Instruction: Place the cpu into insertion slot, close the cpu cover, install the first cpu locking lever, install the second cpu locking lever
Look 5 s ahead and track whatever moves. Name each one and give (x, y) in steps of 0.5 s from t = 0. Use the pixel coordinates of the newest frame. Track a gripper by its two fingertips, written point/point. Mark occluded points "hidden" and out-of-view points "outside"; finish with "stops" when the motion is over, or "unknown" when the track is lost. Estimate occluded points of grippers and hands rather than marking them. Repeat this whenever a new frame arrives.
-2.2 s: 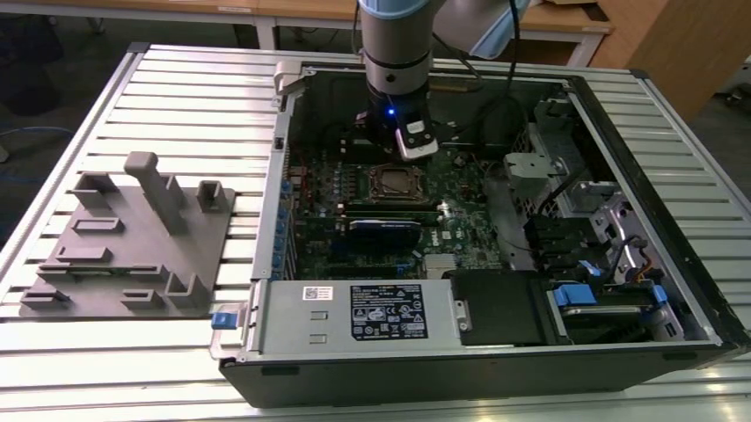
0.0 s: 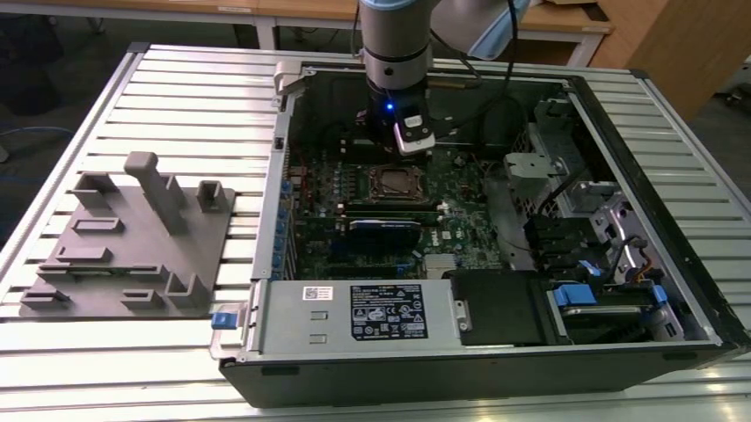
gripper: (397, 165)/(397, 165) (397, 164)/(397, 164) (396, 164)/(396, 164) (397, 160)/(397, 160) (397, 156)/(397, 156) stops

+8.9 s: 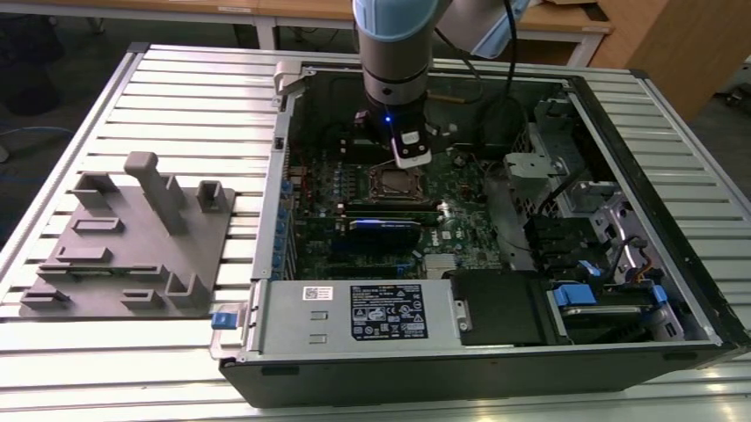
gripper: (396, 161)/(396, 161) (396, 161)/(396, 161) (396, 158)/(396, 158) (397, 153)/(397, 153) (397, 149)/(397, 149) (398, 146)/(398, 146) (398, 146)/(397, 146) (397, 147)/(397, 147) (397, 149)/(397, 149) stops

